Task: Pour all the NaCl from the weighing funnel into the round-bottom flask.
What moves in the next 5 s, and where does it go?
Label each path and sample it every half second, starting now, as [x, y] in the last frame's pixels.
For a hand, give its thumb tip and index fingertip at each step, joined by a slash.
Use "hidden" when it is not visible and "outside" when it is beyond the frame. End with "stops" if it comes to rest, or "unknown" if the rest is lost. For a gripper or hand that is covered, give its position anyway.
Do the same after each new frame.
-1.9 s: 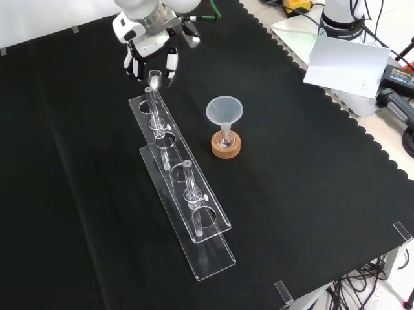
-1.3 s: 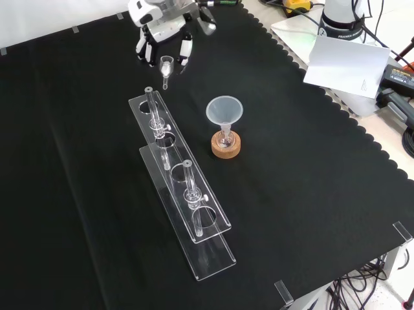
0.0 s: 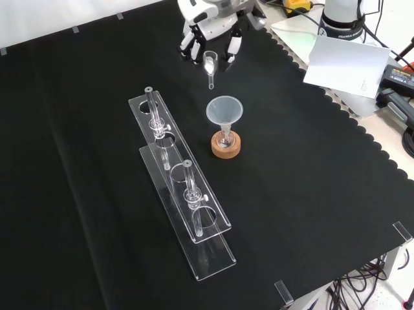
clear glass weighing funnel: [210, 67] [217, 69] [220, 72] [221, 72] [222, 73] [221, 73] [221, 73] [220, 75] [219, 76] [217, 75] [219, 78]
five-fingered robot hand: [224, 69]/[198, 63] [230, 72]/[205, 67] [233, 74]/[208, 69] [234, 74]/[209, 70] [235, 75]/[210, 71] [233, 76]/[209, 71] [233, 76]/[209, 71] [233, 76]/[209, 73] [232, 77]/[208, 74] [230, 76]/[206, 72] [232, 78]/[208, 75]

